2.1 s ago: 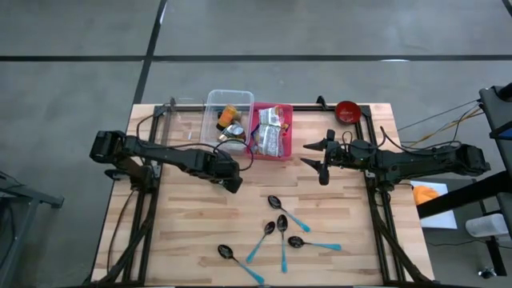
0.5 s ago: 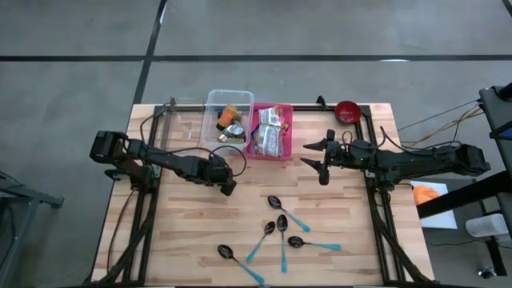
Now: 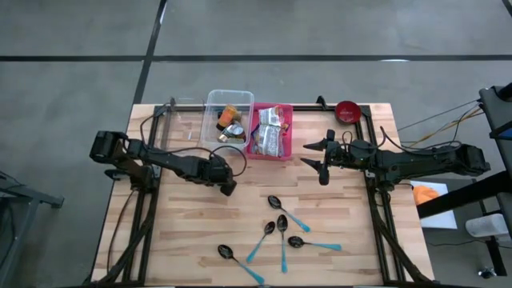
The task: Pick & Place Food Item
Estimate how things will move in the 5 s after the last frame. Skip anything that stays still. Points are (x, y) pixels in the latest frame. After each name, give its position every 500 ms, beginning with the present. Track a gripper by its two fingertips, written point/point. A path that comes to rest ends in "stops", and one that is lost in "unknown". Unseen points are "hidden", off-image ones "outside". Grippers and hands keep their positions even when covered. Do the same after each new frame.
green food tin: (216, 180) (216, 180) (229, 174) (241, 169) (251, 164) hidden hidden (217, 131) stops
robot's left gripper: (215, 174)/(228, 182) (217, 174)/(227, 181) (217, 174)/(227, 181) (227, 173)/(236, 181) (243, 153)/(252, 164) (223, 116)/(237, 121) (215, 119)/(228, 120) (211, 127)/(224, 128) (212, 127)/(226, 129) (210, 127)/(228, 129) (214, 124)/(231, 126)

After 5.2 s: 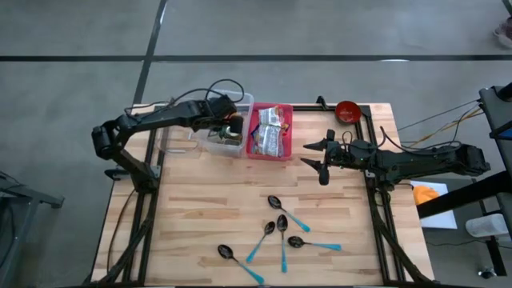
robot's left gripper: (217, 122)/(235, 124) (234, 118)/(250, 127) (242, 142)/(256, 156) (243, 154)/(258, 166) (233, 178)/(250, 180) (229, 228)/(245, 217) (225, 246)/(242, 232) (217, 260)/(235, 253) (211, 246)/(227, 251) (207, 237)/(224, 243) (214, 233)/(229, 242)

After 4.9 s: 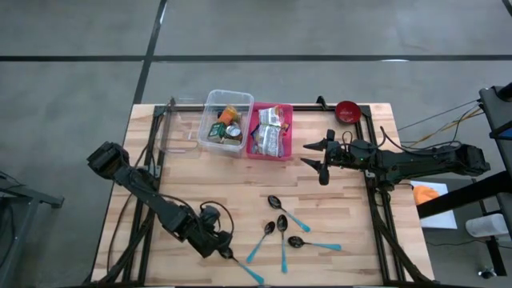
blue-handled spoon: (240, 264) (240, 264) (240, 264) (242, 264) (244, 264) (247, 263) (249, 262) (255, 248) (262, 224) (257, 195) (244, 160)
robot's left gripper: (213, 232)/(228, 241) (216, 239)/(229, 250) (220, 247)/(232, 257) (223, 249)/(230, 255) (224, 250)/(227, 253) (225, 251)/(225, 251) (228, 248)/(228, 248) (235, 236)/(235, 236) (239, 221)/(239, 221) (231, 194)/(231, 194) (209, 155)/(210, 155)

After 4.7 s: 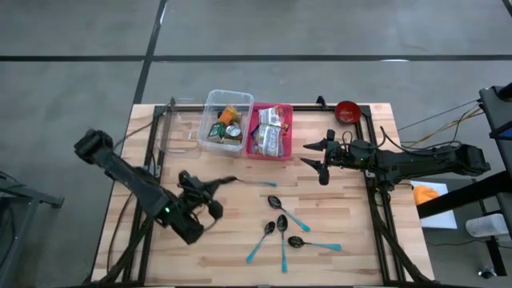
blue-handled spoon: (252, 182) (239, 146) (238, 142) (214, 133) (190, 124) (177, 121) (184, 127) (189, 131) stops
robot's left gripper: (222, 179)/(222, 179) (207, 148)/(207, 148) (207, 146)/(207, 146) (182, 127)/(183, 127) (159, 118)/(159, 118) (162, 123)/(163, 123) (174, 128)/(174, 128) (173, 135)/(173, 135) (171, 137)/(175, 135) (170, 137)/(176, 135) (170, 127)/(177, 125)

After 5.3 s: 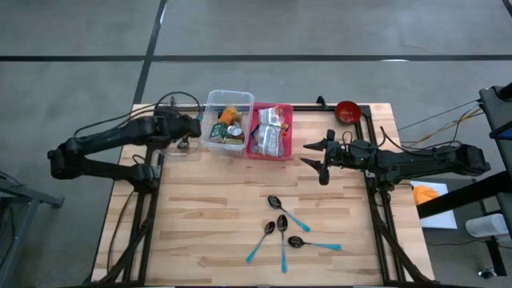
robot's left gripper: (178, 123)/(184, 123) (201, 141)/(208, 143) (227, 167)/(234, 175) (251, 183)/(257, 191) (261, 193)/(266, 201) (266, 193)/(270, 200) (270, 194)/(274, 201) (270, 197)/(272, 201) (270, 199)/(272, 202) (271, 200)/(271, 200) (268, 197)/(268, 197)

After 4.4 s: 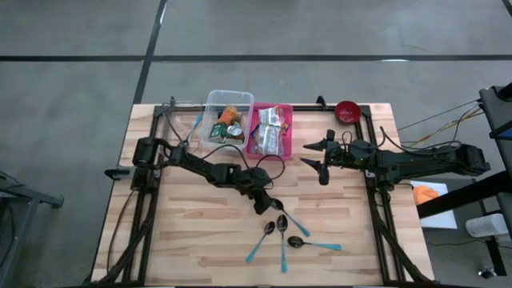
blue-handled spoon: (290, 217) (284, 211) (274, 204) (250, 194) (226, 185) (208, 178) (210, 182) stops
robot's left gripper: (271, 200)/(271, 200) (269, 198)/(269, 198) (253, 189)/(253, 189) (218, 189)/(218, 189) (196, 196)/(196, 196) (191, 200)/(191, 200) (190, 201)/(193, 201) (190, 201)/(197, 202) (202, 186)/(208, 190) (205, 180)/(210, 185) (201, 183)/(208, 192)

